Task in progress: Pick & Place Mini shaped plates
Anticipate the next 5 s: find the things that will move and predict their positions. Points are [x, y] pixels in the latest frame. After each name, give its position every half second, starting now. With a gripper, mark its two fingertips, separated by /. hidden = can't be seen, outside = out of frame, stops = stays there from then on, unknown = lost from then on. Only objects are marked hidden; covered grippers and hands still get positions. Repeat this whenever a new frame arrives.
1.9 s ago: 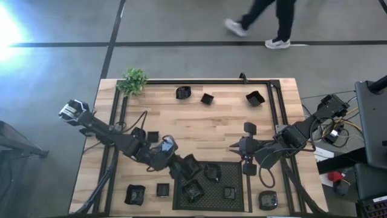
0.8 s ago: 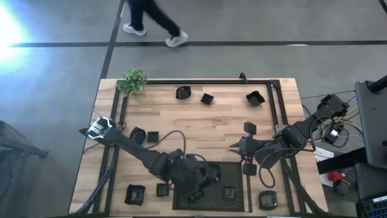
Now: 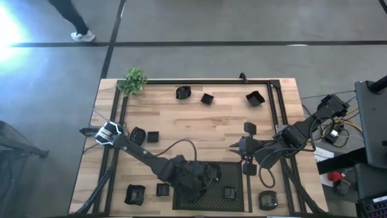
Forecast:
robot's left gripper: [192, 179]/[192, 179] [194, 181]/[194, 181] [195, 175]/[195, 175] [196, 174]/[196, 174] [195, 174]/[195, 174] [197, 187]/[197, 187] [196, 186]/[196, 186] [190, 185]/[190, 185] [191, 186]/[191, 186] [198, 187]/[198, 187] [199, 187]/[199, 187]

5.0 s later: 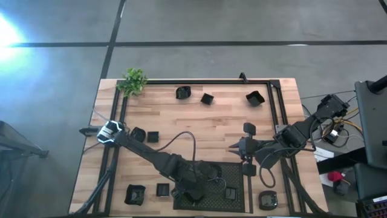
robot's left gripper: [199, 187]/[199, 187] [201, 188]/[201, 188] [199, 188]/[199, 188] [199, 187]/[198, 188] [203, 184]/[202, 185] [206, 175]/[204, 177] [203, 158]/[202, 160] [198, 148]/[198, 151] [196, 143]/[196, 145] stops
robot's right gripper: [229, 151]/[229, 148] [229, 151]/[229, 148] [229, 151]/[229, 148] [229, 151]/[229, 148] [229, 151]/[229, 148] [229, 151]/[230, 148] [234, 137]/[235, 135] [244, 136]/[245, 134] [249, 129]/[251, 127] [252, 110]/[253, 108] [259, 96]/[261, 95]

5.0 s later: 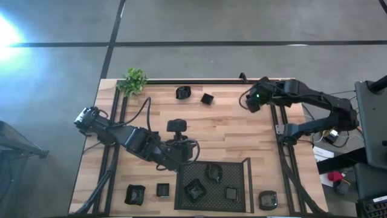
robot's left gripper: [196, 141]/[196, 143] [196, 141]/[196, 143] [196, 140]/[196, 143] [196, 140]/[196, 143] [196, 140]/[196, 143] [194, 137]/[194, 139] [192, 133]/[192, 135] stops
robot's right gripper: [259, 96]/[261, 95] [247, 102]/[248, 100] [229, 98]/[230, 97] [220, 98]/[222, 97] [210, 96]/[211, 95] [207, 94]/[208, 93] [209, 93]/[211, 93] [209, 94]/[211, 93] [209, 95]/[211, 94] [209, 99]/[210, 98] [210, 99]/[210, 98]

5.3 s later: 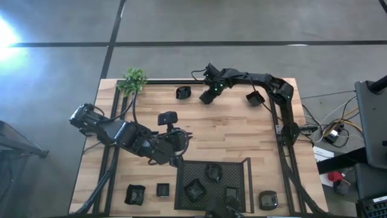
small black square dish: [206, 97] [205, 96] [211, 118] [218, 143] [222, 155] [222, 157] [223, 157] [224, 161] [226, 169] [227, 176] [228, 181]
robot's right gripper: [209, 96]/[209, 96] [210, 94]/[210, 94] [216, 119]/[216, 119] [223, 142]/[223, 142] [226, 150]/[226, 150] [226, 153]/[226, 153] [226, 154]/[226, 153] [227, 155]/[227, 155] [228, 168]/[228, 168] [233, 173]/[233, 173] [232, 174]/[232, 174]

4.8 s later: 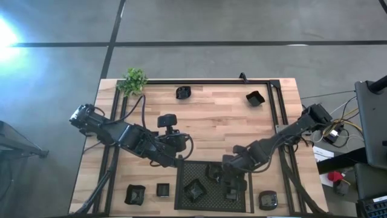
small black square dish: [229, 180] [228, 181] [228, 183] [230, 188] [230, 192] stops
robot's right gripper: [232, 174]/[232, 174] [233, 175]/[233, 175] [230, 174]/[230, 174] [232, 179]/[232, 179] [233, 185]/[233, 184] [234, 187]/[234, 187] [234, 187]/[234, 187] [233, 189]/[233, 186] [228, 181]/[228, 179] [230, 184]/[230, 182] [229, 185]/[229, 182]

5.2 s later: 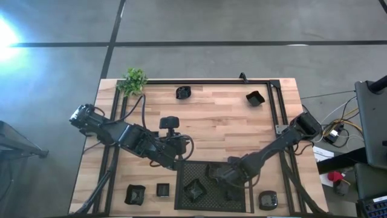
robot's left gripper: [189, 138]/[189, 141] [189, 138]/[189, 141] [189, 138]/[189, 141] [187, 138]/[187, 140] [169, 131]/[170, 133] [150, 132]/[151, 133] [137, 135]/[139, 136] [140, 140]/[142, 141] stops
robot's right gripper: [230, 185]/[230, 183] [230, 181]/[230, 179] [233, 188]/[232, 186] [227, 187]/[227, 185] [224, 176]/[224, 173] [228, 169]/[227, 167] stops

